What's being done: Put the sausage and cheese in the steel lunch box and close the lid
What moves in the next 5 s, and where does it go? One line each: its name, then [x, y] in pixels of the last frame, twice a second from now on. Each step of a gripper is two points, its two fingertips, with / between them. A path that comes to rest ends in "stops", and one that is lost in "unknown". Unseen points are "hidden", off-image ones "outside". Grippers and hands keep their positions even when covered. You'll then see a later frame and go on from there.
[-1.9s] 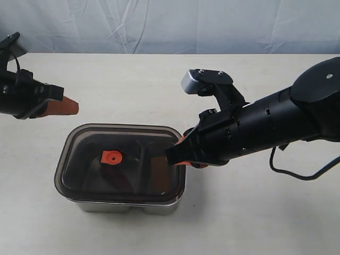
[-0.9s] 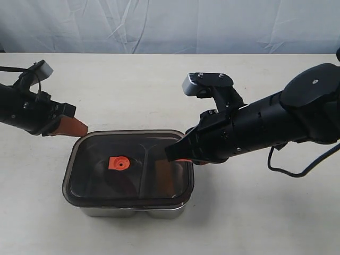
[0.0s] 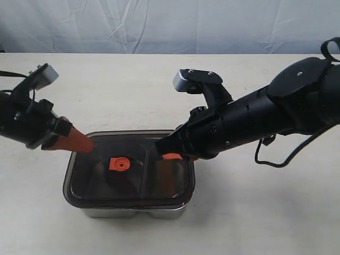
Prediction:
robot's left gripper: [94, 148]/[94, 148] [101, 164]/[101, 164] [107, 173]/[107, 173] [109, 174]/[110, 174] [112, 173]/[112, 173] [110, 167]/[111, 167] [107, 157]/[107, 157] [107, 157]/[107, 157] [106, 158]/[106, 158] [104, 162]/[104, 163] [101, 180]/[101, 180]
robot's right gripper: [164, 154]/[164, 154] [164, 171]/[164, 171] [160, 177]/[160, 177] [165, 175]/[165, 175] [167, 151]/[167, 151] [164, 133]/[164, 133] [163, 120]/[163, 120] [169, 126]/[169, 126] [169, 126]/[169, 126] [161, 145]/[161, 145] [162, 175]/[162, 175]

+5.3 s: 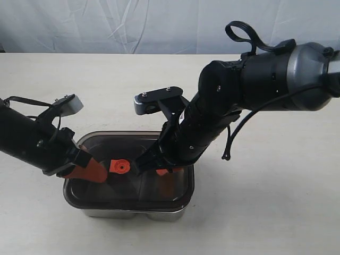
tinted lid with orange valve: [129, 170] [129, 170] [129, 170] [129, 170] [132, 171] [135, 171] stops
steel lunch box: [130, 176] [130, 176] [130, 176] [130, 176] [133, 177] [136, 178] stops
red sausage: [122, 184] [122, 184] [122, 184] [122, 184] [125, 185] [128, 186] [131, 186] stops
yellow cheese slice: [165, 180] [165, 180] [165, 180] [165, 180] [167, 180] [170, 181] stops
robot's left gripper: [106, 180]/[106, 180] [105, 160]/[105, 160] [98, 149]/[99, 149] [68, 126]/[68, 126] [83, 141]/[83, 141] [85, 141]/[85, 141] [91, 144]/[91, 144] [89, 138]/[90, 138] [65, 121]/[65, 121] [65, 133]/[65, 133] [64, 139]/[68, 128]
robot's right gripper: [161, 174]/[161, 174] [157, 146]/[157, 146] [181, 119]/[181, 119] [168, 115]/[168, 115] [167, 115]/[167, 115] [167, 115]/[167, 115] [169, 116]/[169, 116] [172, 116]/[172, 116] [207, 99]/[207, 99] [242, 125]/[242, 125] [244, 124]/[244, 124]

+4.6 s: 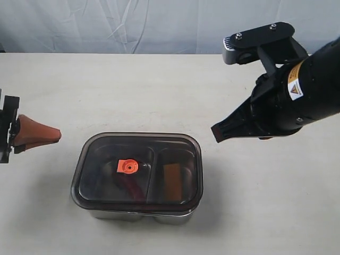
robot's left gripper: [63, 136]/[63, 136] [73, 144]/[77, 133] [86, 158]/[91, 147] [88, 153]/[89, 151] [88, 155]/[89, 152] [84, 162]/[85, 159] [83, 163]/[84, 161] [84, 163]/[86, 161] [83, 158]/[84, 155] [81, 161]/[82, 158] [79, 160]/[81, 158]
robot's right gripper: [244, 126]/[244, 126] [243, 124]/[243, 124] [241, 121]/[241, 121] [239, 119]/[239, 119] [243, 130]/[243, 130] [238, 139]/[238, 139] [224, 159]/[224, 159] [243, 136]/[243, 136] [238, 153]/[238, 153] [236, 153]/[236, 153] [235, 153]/[235, 153]

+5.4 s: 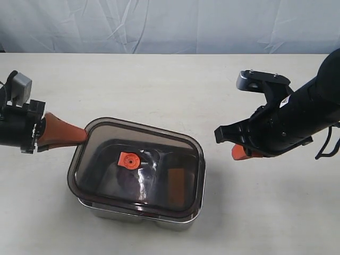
tinted lid with orange valve: [138, 167] [136, 172] [149, 180] [157, 178] [149, 171] [143, 166] [147, 166] [150, 164] [148, 156] [146, 151] [146, 151]
steel lunch box: [141, 182] [141, 182] [152, 188] [160, 191] stops
red sausage: [135, 189] [135, 189] [144, 193] [149, 195] stops
yellow cheese slice: [176, 188] [176, 188] [187, 194] [193, 199] stops
robot's left gripper: [87, 140]/[88, 138] [82, 150]/[84, 148] [104, 155]/[106, 154] [111, 143]/[112, 142] [108, 140]/[110, 138] [95, 131]/[96, 129] [102, 138]/[103, 136] [102, 133]/[103, 131] [102, 118]/[103, 116] [101, 115]/[102, 113] [101, 115]/[102, 113]
robot's right gripper: [235, 154]/[235, 154] [234, 156]/[234, 156] [228, 152]/[228, 152] [228, 158]/[228, 158] [232, 161]/[232, 161] [233, 162]/[233, 162] [233, 164]/[233, 164] [233, 168]/[233, 168] [234, 168]/[234, 168] [248, 160]/[248, 160] [252, 119]/[252, 119]

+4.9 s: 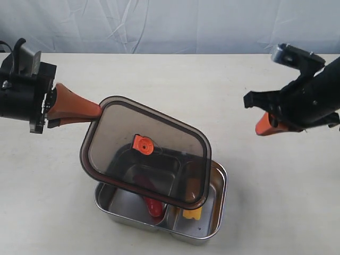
tinted lid with orange valve: [146, 151] [146, 151] [146, 151] [145, 151] [144, 152] [144, 150] [140, 145] [139, 143] [138, 143] [140, 144] [147, 153]
robot's left gripper: [101, 115]/[102, 113] [100, 115]/[101, 113] [100, 115]/[101, 113] [101, 114]/[102, 112] [101, 113]/[101, 111] [100, 111]/[101, 108] [98, 105]/[99, 103] [97, 104]/[98, 102] [97, 104]/[98, 102] [96, 105]/[97, 103] [92, 122]/[93, 120]
robot's right gripper: [258, 132]/[258, 132] [237, 100]/[237, 100] [214, 130]/[226, 140] [196, 137]/[207, 143] [202, 141]/[202, 141] [202, 137]/[202, 137] [203, 125]/[214, 135] [194, 142]/[208, 146] [184, 141]/[194, 148] [191, 143]/[196, 145] [210, 134]/[216, 137]

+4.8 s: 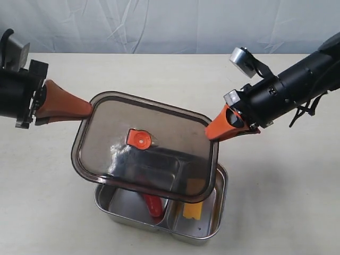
tinted lid with orange valve: [146, 146] [149, 164] [154, 180] [162, 182] [168, 182] [168, 181] [168, 182] [167, 184] [167, 184] [167, 184] [166, 188]
robot's left gripper: [93, 114]/[94, 113] [99, 140]/[101, 139] [98, 144]/[100, 144] [113, 152]/[113, 152] [114, 152]/[114, 152] [114, 153]/[114, 153] stops
robot's right gripper: [203, 135]/[209, 137] [218, 141]/[224, 143] [219, 166]/[225, 167] [223, 161]/[226, 161] [231, 159]/[235, 159] [231, 161]/[235, 161] [229, 169]/[233, 170] [233, 164]/[233, 164] [232, 143]/[232, 143] [226, 153]/[226, 153] [226, 164]/[226, 164]

